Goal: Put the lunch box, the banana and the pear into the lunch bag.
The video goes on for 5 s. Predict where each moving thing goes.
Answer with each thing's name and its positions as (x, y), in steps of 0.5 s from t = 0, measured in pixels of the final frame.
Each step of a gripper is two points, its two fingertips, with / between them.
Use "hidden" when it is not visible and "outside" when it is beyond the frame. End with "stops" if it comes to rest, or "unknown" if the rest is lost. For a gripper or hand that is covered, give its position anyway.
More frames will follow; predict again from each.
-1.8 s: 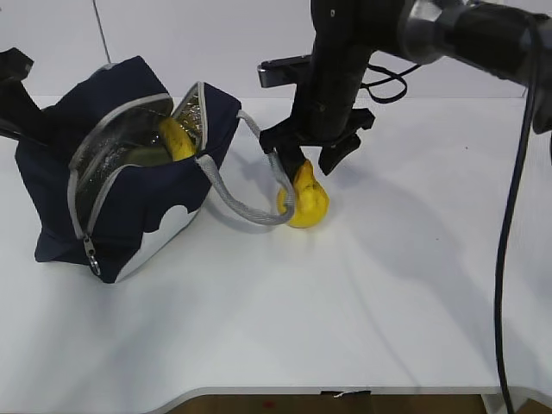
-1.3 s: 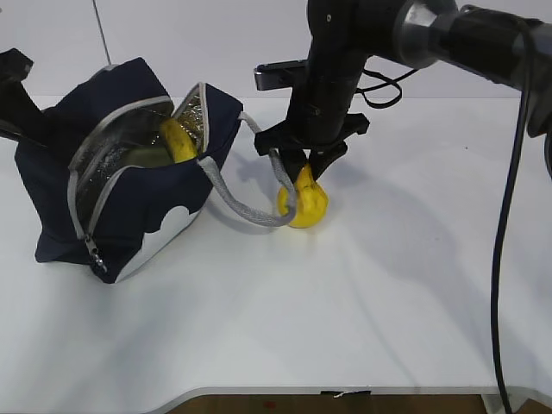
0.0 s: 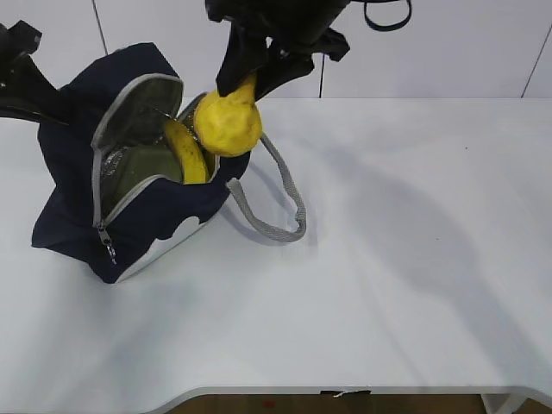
yellow pear: (229, 119) (185, 169) (158, 151) (136, 158) (142, 154) (139, 152) (138, 152) (138, 152) (139, 152) (168, 147) (243, 167)
yellow banana: (189, 155) (189, 155) (193, 159) (192, 159) (192, 159) (192, 159) (192, 159) (193, 158) (193, 156) (226, 132) (274, 145)
green lunch box: (145, 179) (145, 179) (145, 181) (145, 183) (145, 183) (145, 183) (145, 183) (145, 183) (147, 183) (177, 173) hidden
navy and white lunch bag: (134, 166) (135, 166) (135, 166) (135, 166) (135, 166) (135, 166) (135, 167) (136, 168) (138, 168) (179, 141) (257, 155)
robot's left gripper: (70, 119)/(71, 118) (75, 117)/(75, 117) (75, 119)/(76, 118) (75, 119)/(76, 118) (75, 119)/(75, 119) (74, 121)/(74, 120) (70, 125)/(70, 125) (66, 129)/(67, 128) (67, 132)/(68, 132) (90, 104)/(91, 104) (177, 103)/(178, 103)
robot's right gripper: (227, 85)/(250, 90) (184, 139)/(206, 145) (162, 120)/(183, 127) (154, 115)/(188, 127) (203, 119)/(240, 119) (234, 122)/(271, 120) (240, 159)/(271, 156) (234, 185)/(262, 183) (252, 174)/(253, 174) (295, 125)/(295, 125) (352, 101)/(353, 100)

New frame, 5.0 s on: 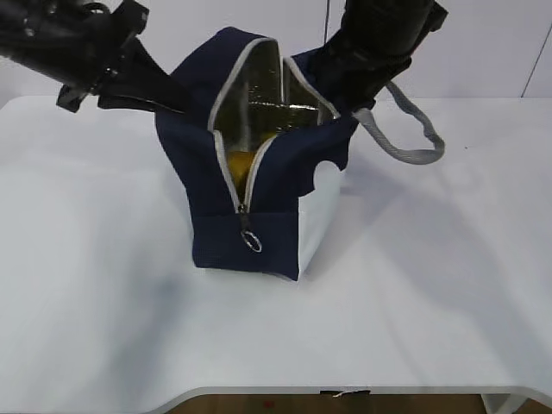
yellow pear: (243, 167) (259, 172) hidden hidden hidden hidden hidden hidden hidden hidden hidden
yellow banana: (274, 145) (295, 150) stops
navy and white lunch bag: (257, 155) (283, 167) stops
robot's left gripper: (177, 103)/(178, 103) (219, 126)/(220, 126) (218, 131)/(225, 126) (211, 143)/(230, 127) (177, 131)/(194, 111) (143, 139)/(158, 129) (101, 144)/(118, 140) (101, 144)/(117, 139) (109, 140)/(125, 134) (115, 137)/(130, 130) (108, 141)/(124, 135)
robot's right gripper: (352, 101)/(353, 100) (384, 114)/(384, 113) (364, 120)/(379, 113) (343, 100)/(381, 85) (339, 68)/(381, 56) (336, 13)/(382, 8) (340, 9)/(384, 5) (400, 99)/(437, 81) (483, 157)/(523, 125) (468, 223)/(506, 194) (412, 252)/(445, 221)

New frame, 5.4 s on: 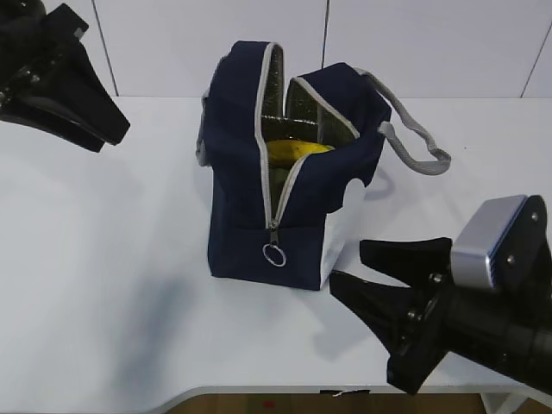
robot's left gripper: (107, 142)/(124, 135) (107, 142)/(123, 135) (106, 142)/(123, 135) (106, 142)/(123, 135) (106, 142)/(123, 135) (106, 142)/(123, 135) (106, 142)/(123, 135) (108, 141)/(124, 134) (108, 141)/(125, 134) (110, 140)/(127, 133) (117, 136)/(133, 127)
robot's right gripper: (337, 283)/(364, 253) (307, 302)/(332, 277) (284, 290)/(308, 267) (268, 281)/(291, 259) (260, 274)/(283, 253) (265, 270)/(279, 257) (273, 261)/(281, 254) (280, 264)/(281, 264) (273, 262)/(283, 254) (271, 263)/(282, 253) (274, 261)/(280, 257)

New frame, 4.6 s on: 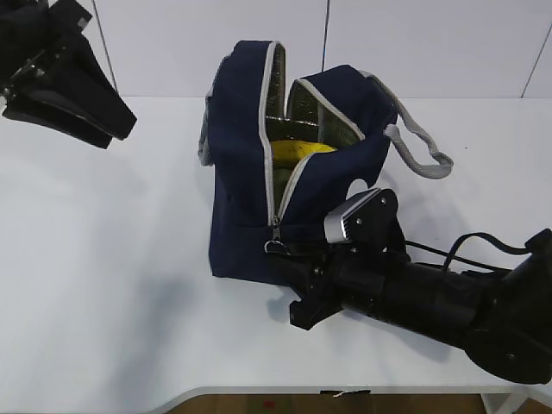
navy and white lunch bag: (289, 167) (289, 167) (289, 167) (289, 167) (290, 165) (288, 159) (283, 149) (278, 143) (270, 145) (265, 150) (263, 153)
robot's left gripper: (113, 138)/(130, 130) (117, 136)/(133, 127) (118, 135)/(134, 126) (118, 135)/(134, 126) (118, 135)/(134, 126) (105, 143)/(122, 136) (87, 150)/(104, 147) (136, 149)/(159, 152) (186, 149)/(216, 155) (210, 166)/(228, 171) (212, 169)/(212, 169)
robot's right gripper: (270, 263)/(282, 253) (274, 262)/(280, 258) (276, 261)/(276, 261) (281, 258)/(282, 257) (301, 220)/(301, 219) (291, 143)/(291, 142) (287, 55)/(288, 54) (272, 41)/(272, 41) (257, 51)/(258, 51) (254, 54)/(254, 54) (259, 33)/(259, 33)

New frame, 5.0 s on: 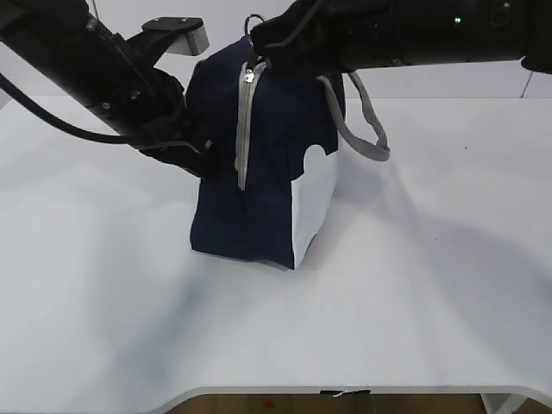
navy and white lunch bag: (263, 154) (266, 155) (258, 158) (241, 158) (232, 160) (225, 165) (216, 174) (214, 174) (213, 175) (202, 179) (187, 184)
robot's left gripper: (211, 169)/(212, 170) (206, 180)/(207, 180) (192, 186)/(193, 186) (167, 173)/(167, 174) (145, 175)/(145, 175) (137, 183)/(140, 185) (104, 122)/(133, 137) (143, 56)/(171, 64) (180, 88)/(204, 93) (181, 106)/(181, 106) (164, 112)/(164, 112)
robot's right gripper: (261, 33)/(262, 32) (287, 19)/(287, 18) (289, 10)/(290, 10) (299, 19)/(300, 19) (335, 43)/(335, 43) (319, 52)/(319, 51) (307, 58)/(307, 57) (301, 61)/(302, 61) (301, 61)/(302, 61) (300, 62)/(300, 62) (305, 69)/(305, 69)

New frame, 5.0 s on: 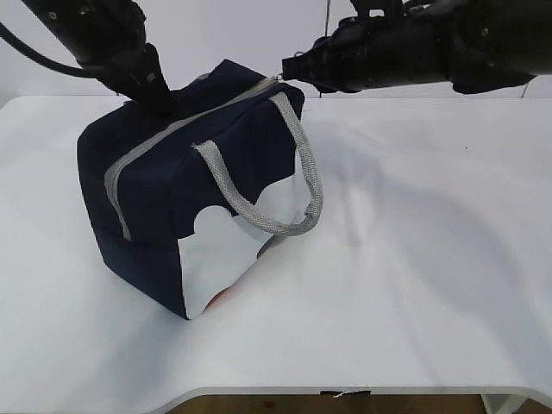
navy and white lunch bag: (187, 184) (181, 181) (174, 179) (173, 178) (167, 175) (162, 176) (159, 177) (157, 178) (155, 179) stops
robot's left gripper: (164, 112)/(164, 112) (159, 92)/(159, 92) (159, 85)/(159, 85) (157, 86)/(157, 86) (151, 84)/(151, 84) (143, 80)/(143, 80) (142, 80)/(142, 80) (141, 79)/(142, 79) (142, 79)/(142, 79) (134, 81)/(135, 81) (125, 74)/(139, 81)
robot's right gripper: (305, 69)/(305, 69) (312, 100)/(312, 100) (300, 138)/(301, 138) (273, 101)/(274, 101) (288, 78)/(288, 79) (289, 117)/(289, 117) (283, 131)/(283, 131) (277, 144)/(278, 144) (277, 141)/(277, 141) (273, 132)/(279, 135) (265, 107)/(283, 112)

